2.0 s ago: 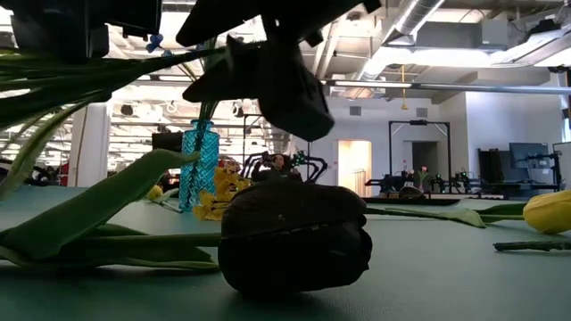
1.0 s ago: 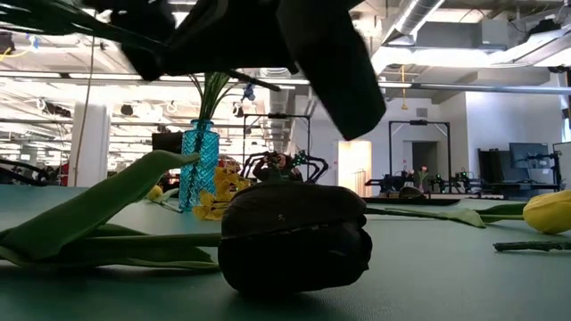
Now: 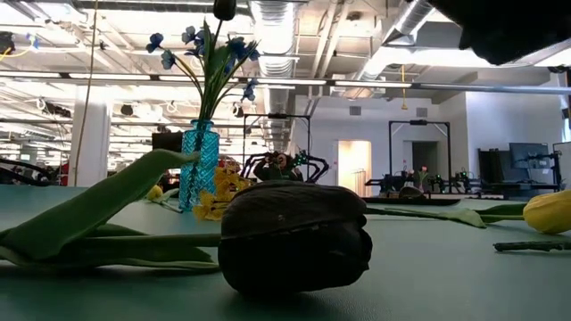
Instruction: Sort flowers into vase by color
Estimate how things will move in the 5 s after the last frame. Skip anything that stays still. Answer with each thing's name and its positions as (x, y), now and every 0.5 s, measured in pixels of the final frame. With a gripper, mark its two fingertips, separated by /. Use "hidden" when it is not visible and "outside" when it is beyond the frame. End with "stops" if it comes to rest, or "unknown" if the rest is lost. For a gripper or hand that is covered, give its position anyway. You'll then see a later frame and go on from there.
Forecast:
blue flower bunch: hidden (285, 11) (275, 20) (268, 18) hidden (171, 40) (185, 38) (189, 39) (195, 45) (201, 53) (201, 57)
robot's left gripper: outside outside outside outside outside (187, 29)/(187, 29) (201, 36)/(202, 35) (205, 39)/(205, 38) (207, 55)/(207, 54) (218, 94)/(218, 94) (213, 100)/(217, 98)
robot's right gripper: outside outside outside outside outside outside/(256, 21) stops

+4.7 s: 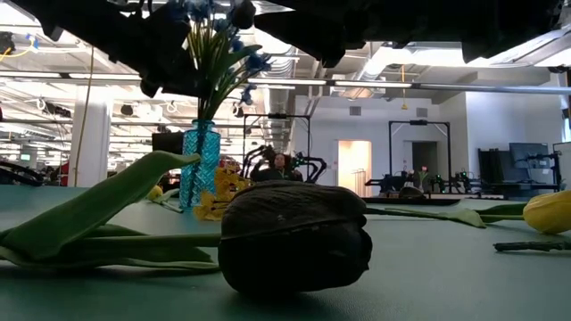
robot's left gripper: (216, 97)/(217, 97) (211, 102)/(215, 99) (206, 93)/(211, 91) (203, 87)/(206, 86) (189, 87)/(186, 84) (151, 82)/(142, 74) (84, 30)/(65, 4) outside outside (1, 192)/outside outside
robot's right gripper: outside/(256, 23) outside/(256, 23) outside/(256, 23) outside/(256, 23) outside/(256, 23) outside/(256, 20) outside/(258, 11) outside outside outside outside

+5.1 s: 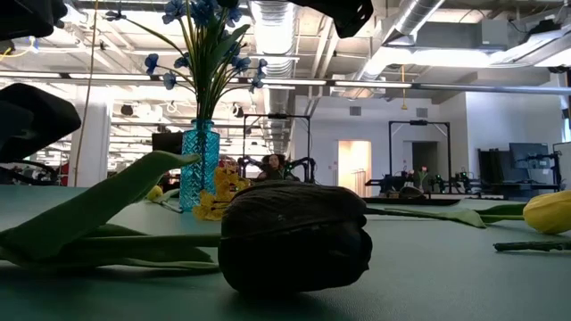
robot's left gripper: outside outside (94, 9)/(94, 9) outside outside outside outside outside outside outside outside
robot's right gripper: outside outside outside outside outside (299, 23)/(311, 40) (277, 48)/(287, 59) (279, 5)/(275, 33) outside/(247, 5) outside/(243, 4) (241, 2)/(241, 3)

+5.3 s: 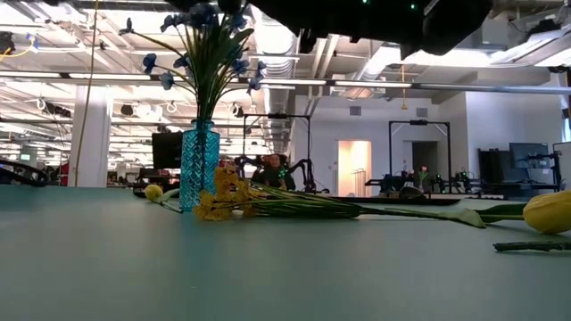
blue flower bunch: (202, 64) (202, 64) (202, 64) (202, 64) (202, 64) (204, 65) (210, 71) (218, 76) (209, 66) stops
dark purple tulip: hidden hidden (254, 36) (252, 40) (250, 43) (245, 43) (225, 52) (229, 64) (238, 60) stops
blue glass vase: (200, 167) (200, 167) (200, 167) (200, 167) (200, 167) (200, 167) (210, 167) stops
robot's left gripper: outside outside (158, 101)/(159, 101) (179, 127)/(183, 127) (185, 128)/(189, 127) (186, 127)/(190, 126) (193, 135)/(197, 136) (194, 134)/(197, 135) (194, 134)/(197, 135) (194, 135)/(197, 135) (182, 138)/(183, 140)
robot's right gripper: outside (253, 20)/(253, 21) (252, 38)/(252, 38) (251, 44)/(251, 44) (250, 44)/(250, 44) (236, 69)/(236, 69) (217, 88)/(218, 89) (223, 111)/(223, 111) (215, 106)/(219, 108) (229, 104)/(238, 109) (313, 114)/(313, 122)

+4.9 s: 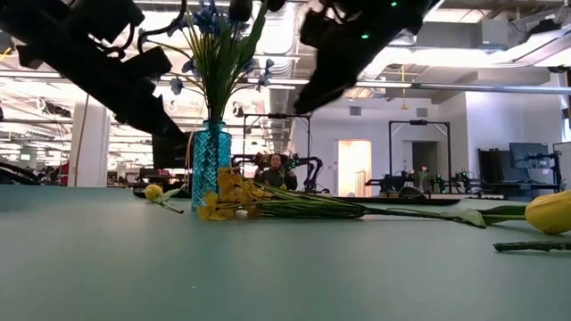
yellow flower bunch: (282, 202) (282, 202) (282, 202) (278, 171) (274, 141) (345, 83) (497, 22) (542, 16) (540, 11) (531, 12) (518, 15)
robot's left gripper: (185, 142)/(187, 143) (163, 106)/(160, 101) (168, 63)/(159, 58) (168, 65)/(159, 61) (168, 65)/(160, 61) (168, 67)/(159, 62) (168, 66)/(159, 61) (168, 67)/(159, 62) stops
robot's right gripper: (289, 109)/(291, 116) (368, 142)/(365, 151) (362, 184)/(359, 185) (355, 229)/(355, 223) (354, 214)/(354, 214) (337, 49)/(336, 50) outside outside (520, 8)/(520, 9) (523, 13)/(521, 15) (522, 43)/(521, 45)

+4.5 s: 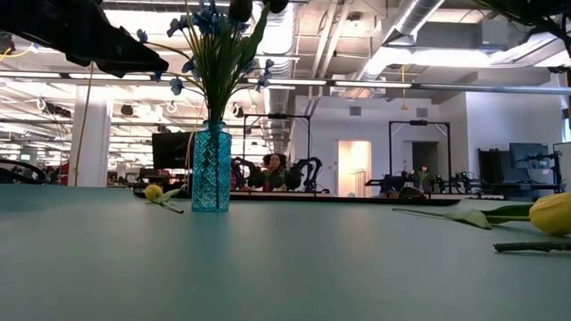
yellow flower bunch: (531, 12) (518, 15) (505, 17) (470, 48) (416, 147) (393, 201) (393, 201) (394, 201) (393, 189) (390, 161) (422, 90)
robot's right gripper: (523, 13)/(521, 15) (522, 43)/(521, 45) (533, 52)/(532, 54) (538, 33)/(533, 39) (543, 32)/(534, 44) (498, 29)/(495, 49) (401, 84)/(402, 103) (400, 189)/(394, 193) (372, 223)/(376, 221) (374, 213)/(376, 213) (380, 103)/(381, 105)

